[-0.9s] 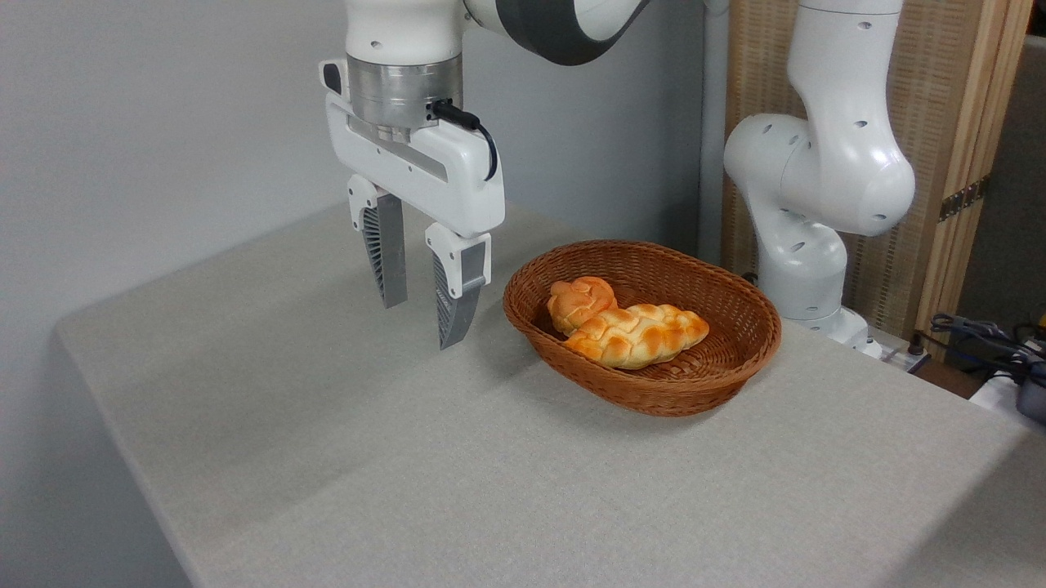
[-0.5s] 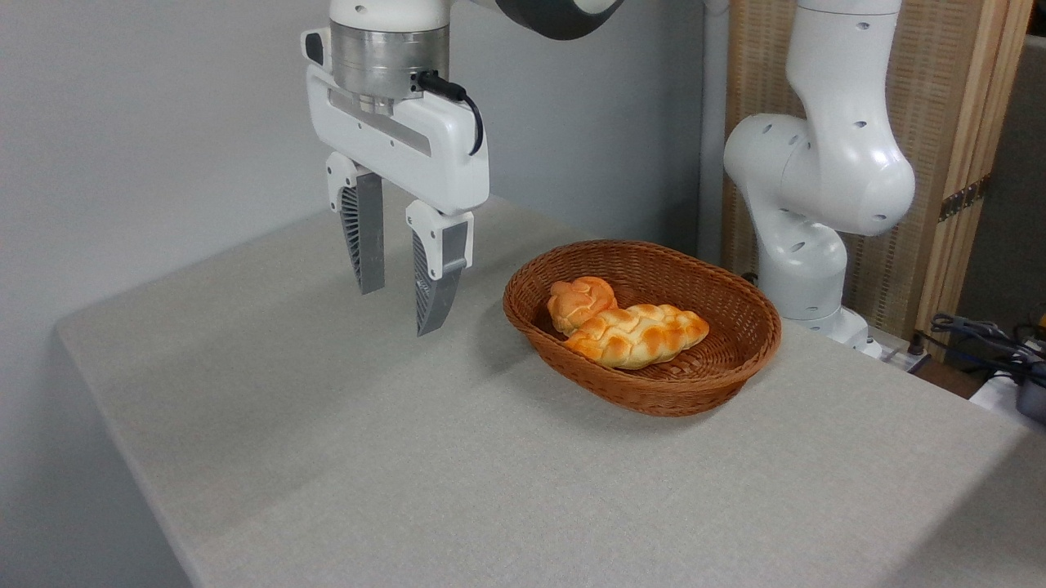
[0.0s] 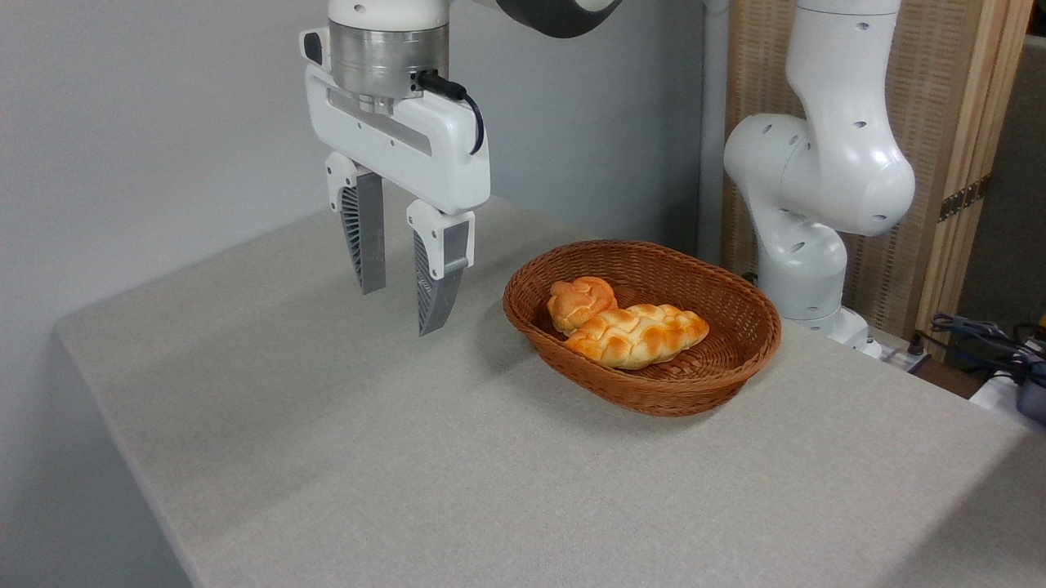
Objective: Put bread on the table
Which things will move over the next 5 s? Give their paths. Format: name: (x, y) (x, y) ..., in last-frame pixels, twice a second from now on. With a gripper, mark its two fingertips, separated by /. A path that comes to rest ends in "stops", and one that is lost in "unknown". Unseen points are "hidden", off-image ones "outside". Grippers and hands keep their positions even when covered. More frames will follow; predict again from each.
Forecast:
round orange bread roll: (582, 307) (582, 307) (582, 307) (582, 307) (582, 307) (583, 307) (583, 307) (582, 307) (582, 307) (581, 307) (576, 286)
robot gripper: (374, 291)/(430, 332) (391, 286)/(445, 325) (445, 267)/(494, 305) (499, 248)/(543, 286) (527, 256)/(552, 297) (555, 265)/(561, 308) (583, 273)/(570, 319) (585, 277)/(569, 324) (585, 278)/(569, 325) (583, 282)/(570, 316) (576, 261)/(567, 293)

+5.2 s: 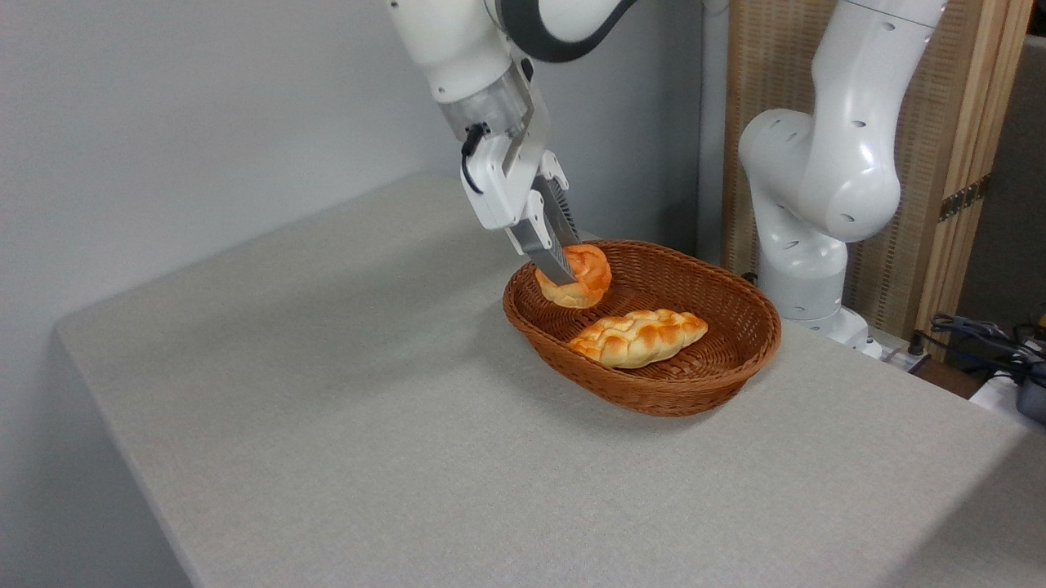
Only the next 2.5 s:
round orange bread roll: (574, 276) (508, 284) (460, 343) (431, 379) stops
robot gripper: (574, 250)/(565, 283) (510, 255)/(500, 289) (469, 317)/(457, 356) (419, 329)/(413, 376) (389, 297)/(415, 339) (388, 295)/(437, 333)

